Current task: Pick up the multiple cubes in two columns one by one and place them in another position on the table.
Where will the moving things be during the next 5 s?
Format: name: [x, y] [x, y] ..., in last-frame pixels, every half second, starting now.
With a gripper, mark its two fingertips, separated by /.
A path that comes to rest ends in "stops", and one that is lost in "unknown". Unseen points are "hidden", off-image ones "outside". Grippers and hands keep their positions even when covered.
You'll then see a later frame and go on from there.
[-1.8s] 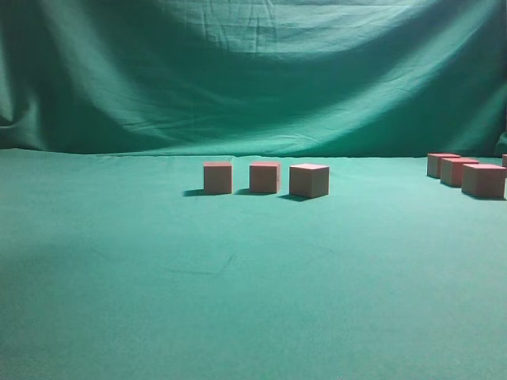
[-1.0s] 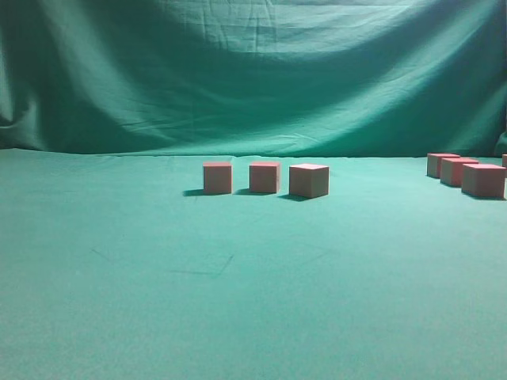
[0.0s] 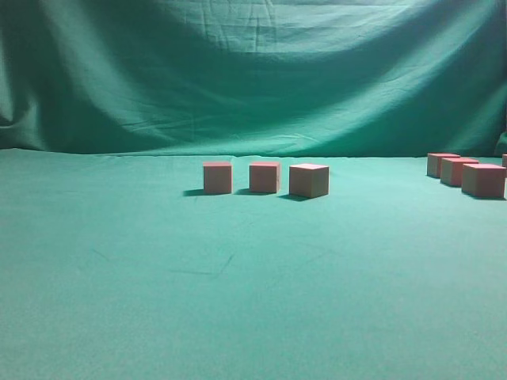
pink cube: hidden hidden [464, 82] [286, 79] [174, 118] [171, 154] [188, 153] [191, 144] [188, 144] [186, 153] [185, 163]
black gripper: outside outside [439, 94]/[479, 92] [255, 90]/[305, 94] [145, 129]/[196, 133] [148, 165]/[193, 167] [167, 164]/[209, 164] [170, 155]/[212, 155] [167, 155]/[210, 156] [166, 164]/[208, 165] [165, 172]/[206, 174]

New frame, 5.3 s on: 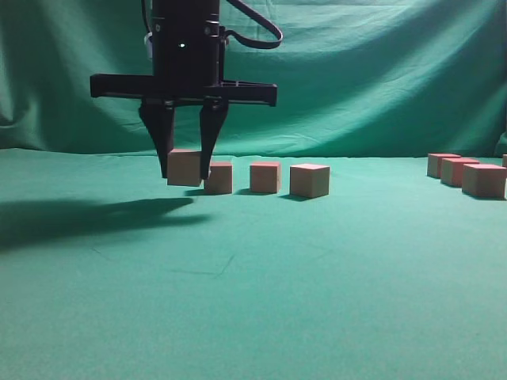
pink cube: [184, 168] [187, 174] [190, 180] [188, 181] [185, 180] [183, 179] [183, 179] [179, 180] [179, 180] [181, 183] [182, 187]
black gripper: [165, 177]/[204, 179] [168, 184]/[208, 184] [171, 190]/[211, 190] [169, 191]/[209, 190] [166, 190]/[206, 189] [164, 190]/[204, 188] [164, 190]/[204, 188] [159, 191]/[200, 189] [159, 191]/[200, 190] [152, 186]/[208, 184] [144, 144]/[219, 143]

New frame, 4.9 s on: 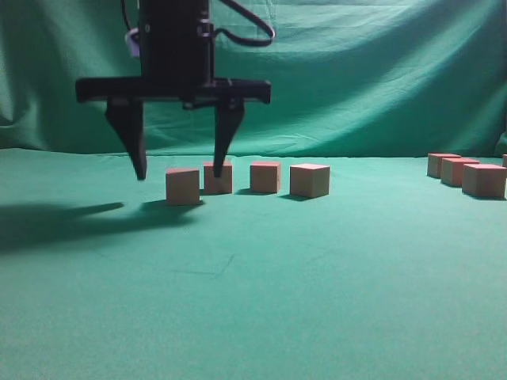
black gripper: [141, 180]/[217, 177] [154, 36]/[225, 40] outside outside outside outside outside outside outside [465, 137]/[505, 137] [466, 173]/[503, 171]

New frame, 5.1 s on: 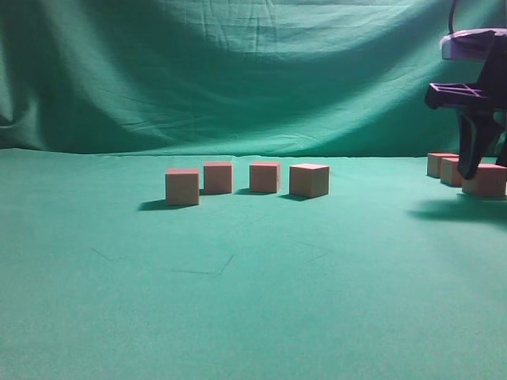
pink cube: [485, 180] [445, 119] [405, 58] [336, 77] [258, 122] [196, 162] [198, 182] [194, 184] [199, 188] stops
black gripper: [467, 179]/[502, 177] [426, 118]/[463, 115] [385, 57]/[423, 53] [315, 78]/[354, 73] [235, 125]/[275, 119] [172, 167]/[212, 160] [175, 188]/[214, 179] [172, 189]/[212, 182] [179, 194]/[218, 188] stops

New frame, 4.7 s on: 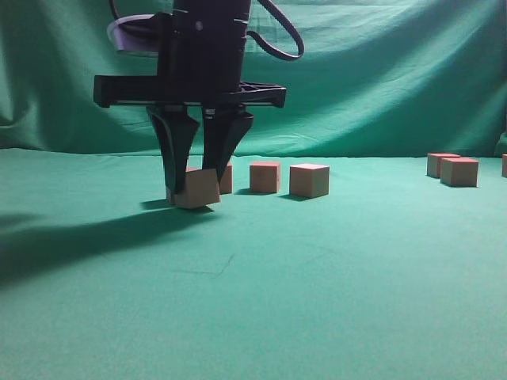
black gripper: [177, 194]/[215, 188] [177, 195]/[216, 188] [177, 195]/[217, 188] [176, 195]/[218, 188] [165, 196]/[226, 186] [159, 150]/[240, 141] outside outside outside outside outside

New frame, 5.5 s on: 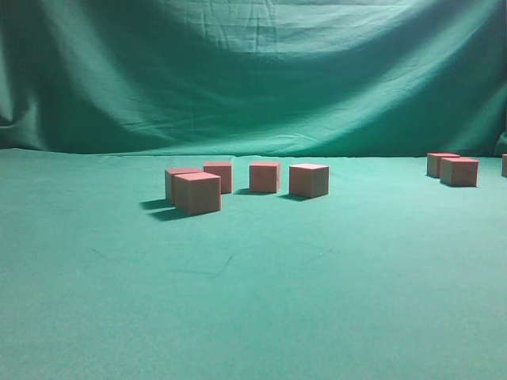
pink cube: hidden hidden hidden hidden [338, 21] [304, 66] [247, 143] [235, 174] [238, 190] [244, 196] [245, 200]
black gripper: outside outside outside outside [314, 28]/[366, 22] [282, 78]/[328, 69] [228, 162]/[264, 147] [218, 193]/[251, 178] [222, 210]/[253, 193] [229, 216]/[260, 197] [228, 220]/[260, 200]

